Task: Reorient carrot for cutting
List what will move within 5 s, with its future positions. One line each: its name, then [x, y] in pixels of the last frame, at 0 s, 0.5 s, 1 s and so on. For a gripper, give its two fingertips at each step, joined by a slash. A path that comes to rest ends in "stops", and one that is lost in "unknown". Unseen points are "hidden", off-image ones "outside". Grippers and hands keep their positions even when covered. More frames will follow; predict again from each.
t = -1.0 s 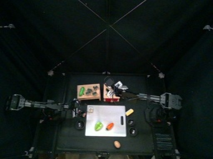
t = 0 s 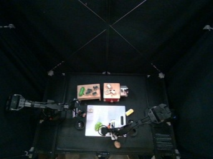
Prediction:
orange toy carrot: [110, 126] [110, 126] [108, 123] [109, 117] [112, 110] [110, 114] [110, 115] [111, 116] [109, 115] [108, 117] [108, 116]
robot's right gripper: [109, 131]/[109, 123] [109, 129]/[109, 123] [105, 122]/[107, 117] [105, 117]/[109, 115] [108, 112]/[113, 113] [106, 115]/[111, 117] [105, 115]/[111, 117] [110, 115]/[116, 117] [107, 115]/[113, 116] [110, 113]/[117, 114] [111, 115]/[117, 117]

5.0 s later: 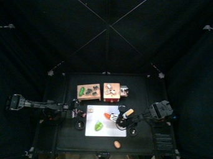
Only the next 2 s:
robot's right gripper: [111, 115]/[117, 117] [109, 118]/[115, 120] [110, 118]/[116, 120] [112, 116]/[119, 118] [115, 119]/[122, 120]

